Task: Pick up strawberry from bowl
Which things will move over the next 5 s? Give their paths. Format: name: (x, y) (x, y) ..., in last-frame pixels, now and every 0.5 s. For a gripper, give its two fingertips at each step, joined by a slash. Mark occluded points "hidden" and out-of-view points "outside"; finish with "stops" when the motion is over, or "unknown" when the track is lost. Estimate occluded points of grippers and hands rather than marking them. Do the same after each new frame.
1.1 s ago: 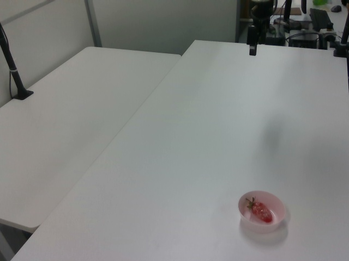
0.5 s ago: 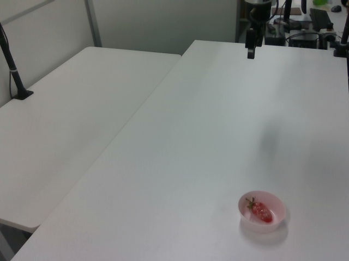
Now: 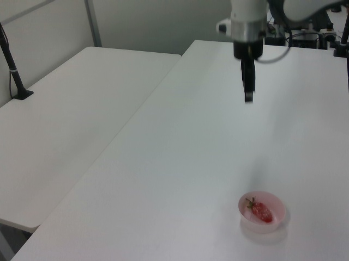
red strawberry: (261, 211) (261, 211) (261, 211) (260, 211) (257, 209) (254, 211) (251, 209) (243, 195) (239, 156) (250, 147) (275, 150)
pink bowl: (262, 212) (262, 212) (262, 212) (261, 211) (258, 208) (257, 208) (255, 207) stops
gripper: (247, 87)/(249, 102) (260, 146)/(267, 167) (255, 189)/(260, 209) (256, 196)/(262, 216) (260, 200)/(267, 221) (263, 208)/(265, 216) (260, 206)/(263, 213) (253, 194)/(255, 201) (247, 151)/(249, 157) (262, 139)/(264, 143) (267, 138)/(272, 149)

